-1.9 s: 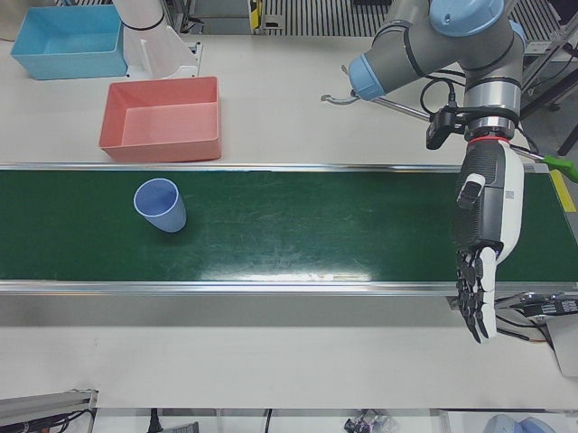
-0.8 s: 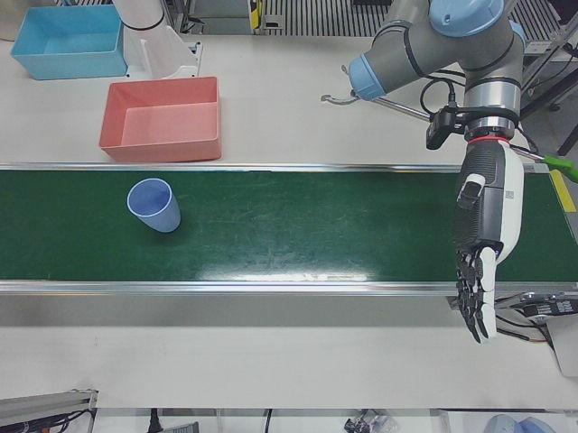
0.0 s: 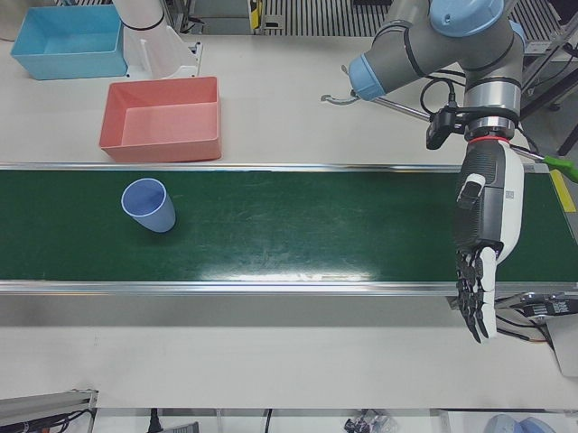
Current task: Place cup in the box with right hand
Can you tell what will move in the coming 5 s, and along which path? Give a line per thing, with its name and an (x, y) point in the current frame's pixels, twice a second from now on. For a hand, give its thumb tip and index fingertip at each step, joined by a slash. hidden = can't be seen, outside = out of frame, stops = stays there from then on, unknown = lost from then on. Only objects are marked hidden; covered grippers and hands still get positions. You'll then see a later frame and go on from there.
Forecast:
blue plastic cup: (149, 205) (146, 205) (143, 205) (140, 205) (137, 205) (134, 205) (130, 205) (127, 205) (124, 205) (121, 205) (118, 205)

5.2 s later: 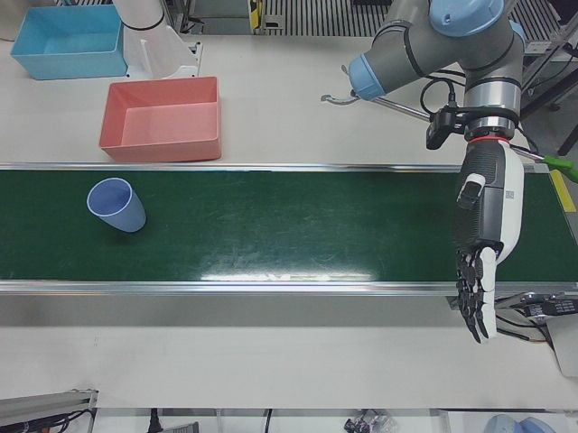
blue plastic cup: (117, 205) (113, 205) (110, 205) (107, 205) (104, 205) (101, 205) (98, 205) (95, 205) (92, 205) (89, 205) (86, 205)

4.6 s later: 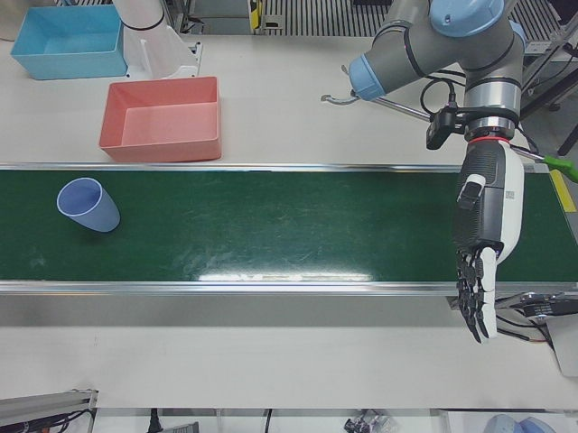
blue plastic cup: (88, 205) (85, 205) (82, 205) (79, 205) (76, 205) (73, 205) (70, 205) (67, 205) (64, 205) (61, 205) (57, 205)

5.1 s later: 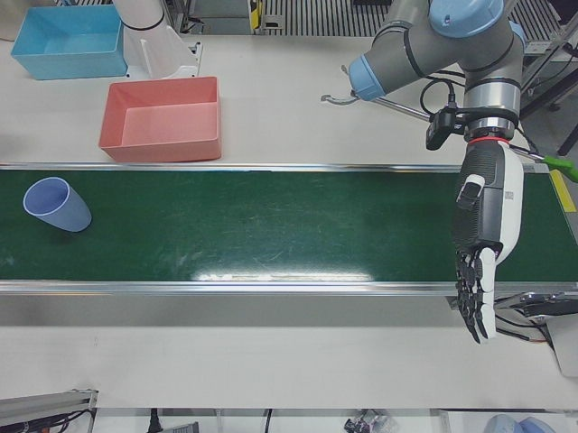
blue plastic cup: (57, 205) (54, 205) (51, 205) (48, 205) (45, 205) (42, 205) (39, 205) (36, 205) (33, 205) (30, 205) (27, 205)

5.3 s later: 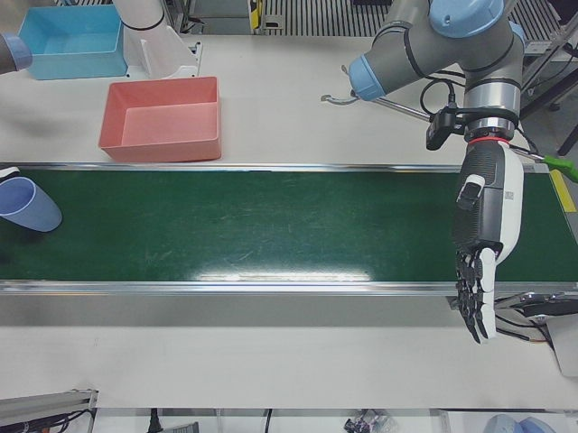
blue plastic cup: (25, 205) (22, 205) (19, 205) (16, 205) (13, 205) (10, 205) (8, 205) (6, 203) (5, 200) (4, 195) (20, 155)
left robot hand: (18, 170)/(0, 239) (19, 170)/(0, 239) (21, 170)/(0, 240) (22, 171)/(0, 240) (22, 171)/(1, 239) (23, 171)/(1, 238) (24, 170)/(3, 235) (24, 170)/(7, 231) (25, 171)/(9, 227) (26, 170)/(12, 221) (38, 129)/(32, 177)

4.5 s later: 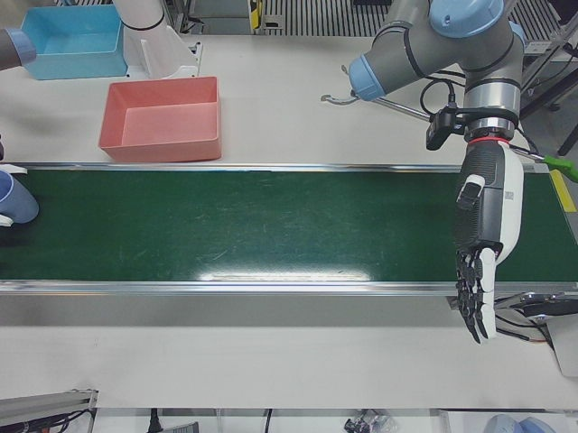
blue plastic cup: (4, 197) (19, 157) (35, 117) (64, 96) (87, 91) (100, 89) (112, 96) (125, 103) (133, 109) stops
left robot hand: (25, 171)/(11, 223) (38, 131)/(31, 179) (50, 90)/(50, 136) (76, 70)/(82, 112) (98, 68)/(107, 106) (110, 68)/(121, 101) (112, 62)/(123, 101) (114, 55)/(125, 101) (115, 51)/(126, 101) outside outside

